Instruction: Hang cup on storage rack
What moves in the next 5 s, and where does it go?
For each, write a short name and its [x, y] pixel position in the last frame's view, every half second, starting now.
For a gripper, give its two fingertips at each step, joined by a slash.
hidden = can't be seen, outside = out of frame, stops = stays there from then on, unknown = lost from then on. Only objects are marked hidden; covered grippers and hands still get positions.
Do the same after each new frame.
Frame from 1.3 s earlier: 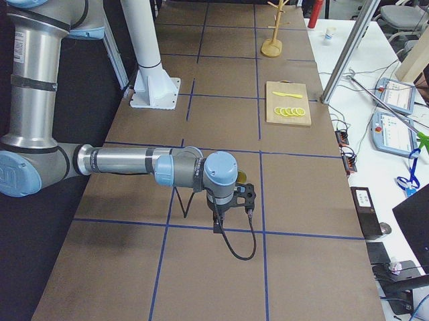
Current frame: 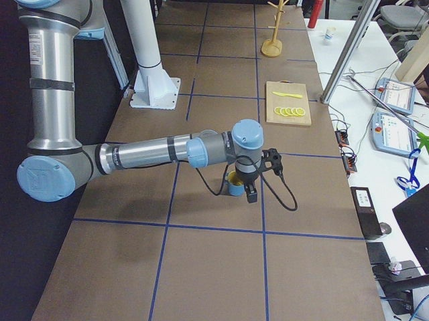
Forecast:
blue cup with yellow interior: [237, 183] [237, 183] [237, 183] [237, 183] [237, 180] [237, 177] [241, 161] [252, 125] [246, 98] [238, 89] [233, 90]
robot's right gripper: [251, 164]/[257, 183] [242, 170]/[248, 189] [238, 173]/[245, 191] [237, 178]/[243, 195] [234, 179]/[240, 194] [237, 185]/[239, 188] [247, 170]/[247, 171] [257, 126]/[257, 127] [245, 96]/[244, 97] [229, 90]/[229, 90] [226, 90]/[226, 91]

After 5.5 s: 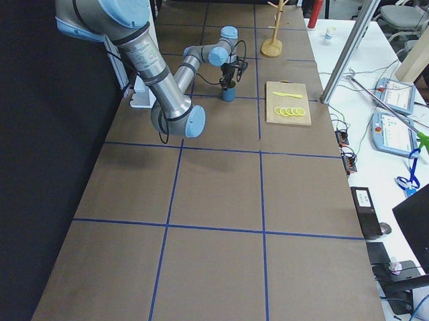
robot's left gripper: outside outside outside outside outside [259, 5]/[251, 9] [257, 32]/[246, 35] [242, 63]/[229, 66] [230, 78]/[217, 82] [230, 84]/[217, 88] [229, 87]/[220, 89]
robot's right gripper: [228, 87]/[226, 90] [242, 71]/[237, 82] [262, 86]/[260, 100] [268, 133]/[273, 150] [237, 188]/[245, 210] [224, 208]/[228, 231] [227, 206]/[230, 230] [227, 206]/[231, 229] [228, 205]/[232, 229] [232, 203]/[236, 227] [234, 202]/[239, 225]

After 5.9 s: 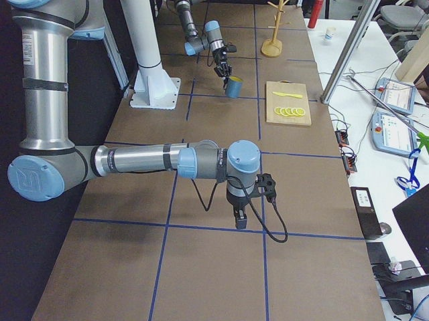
blue cup with yellow interior: [233, 87] [255, 64] [277, 41] [293, 23] [297, 14] [295, 10] [292, 10] [288, 11] [285, 13] [283, 16] [282, 17]
robot's left gripper: [231, 82]/[229, 82] [245, 67]/[245, 66] [271, 41]/[274, 38] [289, 21]/[291, 17] [291, 13]/[293, 9] [290, 8]/[292, 5] [285, 7]/[287, 4] [282, 9]/[284, 6] [279, 12]/[281, 9] [277, 15]/[280, 12] [277, 15]/[279, 13]

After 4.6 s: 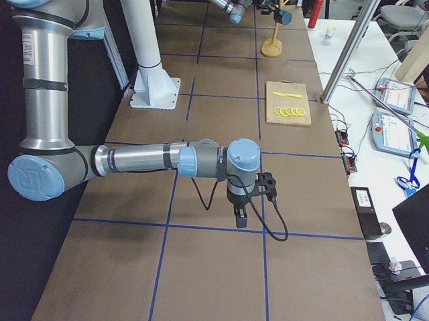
robot's left gripper: [277, 15]/[279, 12] [277, 15]/[279, 13] [276, 16]/[278, 13] [271, 19]/[280, 7] [262, 13]/[271, 0] [253, 6]/outside [252, 9]/outside [257, 6]/[257, 2] outside outside outside

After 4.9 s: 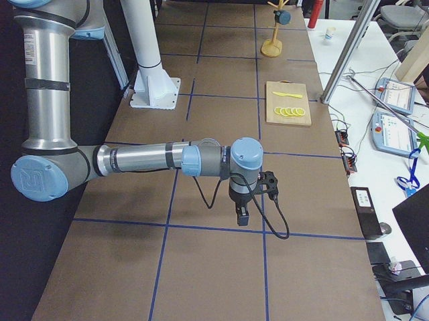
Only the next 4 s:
robot's right gripper: [237, 199]/[240, 222] [237, 199]/[240, 222] [235, 203]/[238, 226] [229, 211]/[230, 235] [227, 215]/[228, 239] [227, 215]/[229, 238] [230, 210]/[233, 232] stops

